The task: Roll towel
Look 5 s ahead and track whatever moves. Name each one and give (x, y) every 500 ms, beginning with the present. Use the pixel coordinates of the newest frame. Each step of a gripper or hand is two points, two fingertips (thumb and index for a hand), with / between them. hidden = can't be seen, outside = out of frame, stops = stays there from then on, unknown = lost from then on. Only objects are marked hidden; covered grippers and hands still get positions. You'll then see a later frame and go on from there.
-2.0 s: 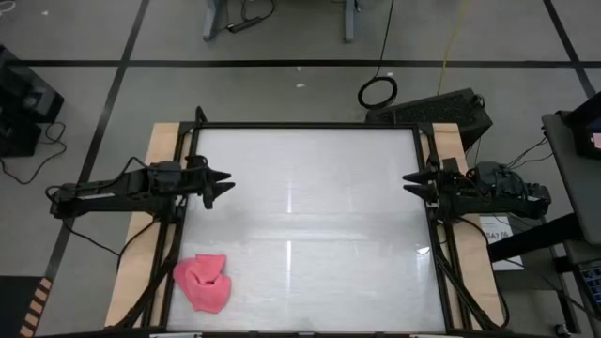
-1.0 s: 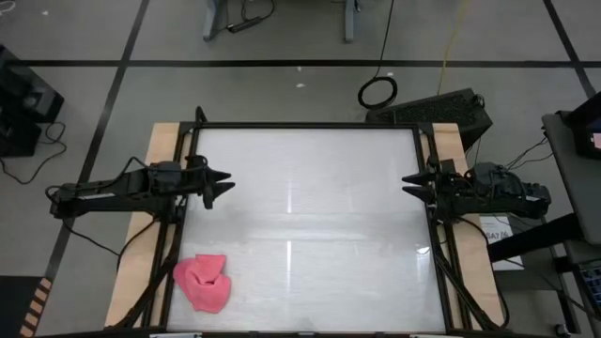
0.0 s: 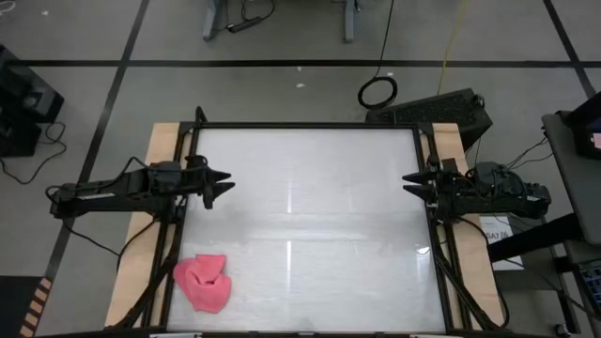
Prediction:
human hand: outside outside outside outside outside outside (108, 43)/(117, 46) (82, 91)/(91, 95) (56, 160)/(66, 165) (17, 241)/(27, 246) (2, 264)/(9, 269)
robot's left gripper: (232, 176)/(235, 184) (232, 176)/(235, 184) (232, 176)/(235, 184) (232, 176)/(235, 184) (233, 171)/(236, 180) (236, 170)/(237, 180) (248, 178)/(247, 189) (252, 180)/(252, 191) stops
robot's right gripper: (403, 187)/(402, 179) (403, 187)/(402, 178) (402, 182)/(402, 174) (405, 178)/(404, 170) (406, 176)/(404, 168) (385, 190)/(383, 182) (372, 197)/(370, 188) (367, 199)/(366, 190) (363, 203)/(362, 195) (356, 208)/(355, 199) (357, 211)/(355, 198)

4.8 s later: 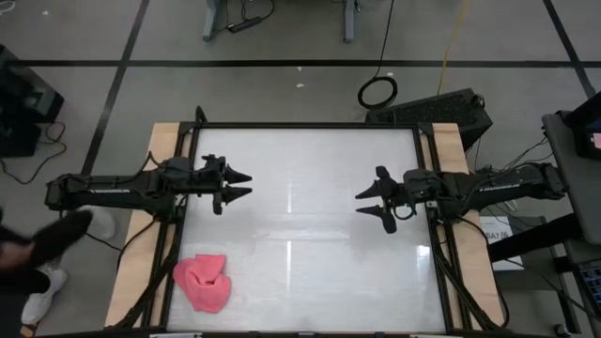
robot's right gripper: (356, 210)/(355, 198) (360, 215)/(359, 200) (360, 215)/(359, 200) (360, 215)/(359, 200) (360, 215)/(359, 200) (360, 215)/(359, 200) (355, 210)/(354, 196) (341, 220)/(339, 205) (326, 247)/(319, 234) (285, 267)/(278, 252) (245, 278)/(239, 263)

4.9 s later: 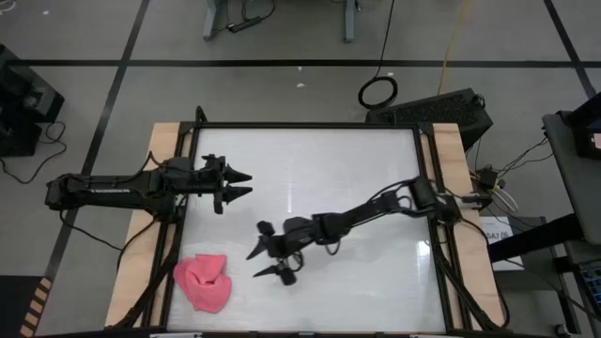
pink towel: (203, 282) (203, 282) (203, 282) (203, 282) (203, 282) (203, 282) (203, 282) (204, 284) (218, 274) (233, 265) (236, 263)
human hand: outside outside outside outside (15, 324)/(21, 330) (29, 309)/(37, 318) (35, 301)/(44, 312) (16, 319)/(23, 329) outside outside outside
robot's left gripper: (252, 178)/(252, 189) (252, 178)/(252, 189) (252, 178)/(252, 189) (251, 186)/(252, 195) (235, 220)/(236, 229) (228, 231)/(231, 242) (227, 238)/(230, 250) (204, 254)/(207, 266) (225, 246)/(228, 258) (251, 232)/(255, 244) (220, 210)/(224, 223)
robot's right gripper: (252, 276)/(246, 260) (231, 284)/(225, 269) (233, 287)/(227, 272) (238, 287)/(232, 273) (244, 289)/(238, 276) (246, 289)/(239, 275) (250, 288)/(244, 275) (263, 284)/(255, 271) (276, 282)/(267, 270) (269, 270)/(262, 256) (254, 265)/(249, 250)

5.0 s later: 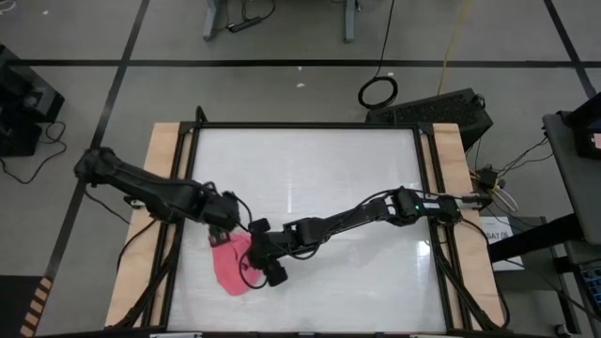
pink towel: (236, 263) (236, 263) (237, 264) (255, 269) (274, 274) (295, 243) (294, 244) (295, 242) (297, 239) (290, 226) (282, 212)
robot's left gripper: (220, 210)/(224, 223) (209, 189)/(214, 203) (219, 191)/(225, 205) (223, 194)/(229, 207) (233, 197)/(238, 211) (247, 221)/(251, 236) (286, 254)/(287, 269) (282, 230)/(284, 243) (287, 226)/(287, 227) (278, 201)/(278, 201) (277, 195)/(277, 196)
robot's right gripper: (254, 265)/(249, 250) (250, 279)/(244, 264) (244, 278)/(240, 269) (247, 279)/(247, 279) (273, 251)/(273, 251) (313, 234)/(312, 231) (310, 228)/(307, 212) (317, 248)/(313, 233) (323, 261)/(320, 249) (312, 265)/(311, 255) (296, 244)/(298, 235)

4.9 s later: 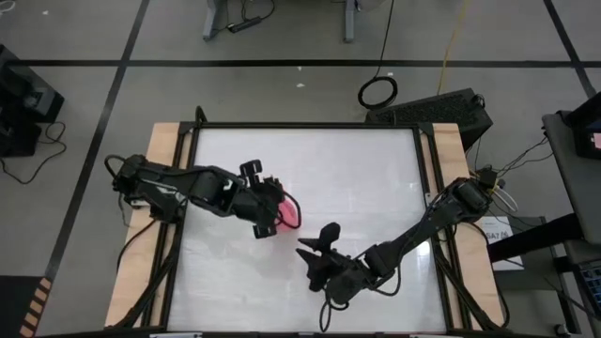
pink towel: (281, 211) (286, 214) (292, 216) (299, 223) (306, 232) (314, 241) (316, 243) (316, 243) (315, 245) (308, 247) (303, 248)
robot's left gripper: (276, 194)/(277, 195) (287, 197)/(287, 197) (297, 203)/(297, 203) (288, 207)/(288, 207) (272, 200)/(273, 204) (275, 221)/(277, 235) (276, 241)/(279, 254) (280, 246)/(283, 255) (280, 256)/(280, 257) (270, 250)/(270, 250) (265, 255)/(265, 256)
robot's right gripper: (298, 247)/(300, 238) (291, 241)/(293, 230) (292, 219)/(298, 206) (297, 219)/(297, 219) (321, 217)/(321, 217) (339, 226)/(339, 226) (340, 229)/(340, 229) (339, 228)/(339, 228) (340, 229)/(340, 228) (340, 236)/(340, 233) (313, 243)/(311, 232)

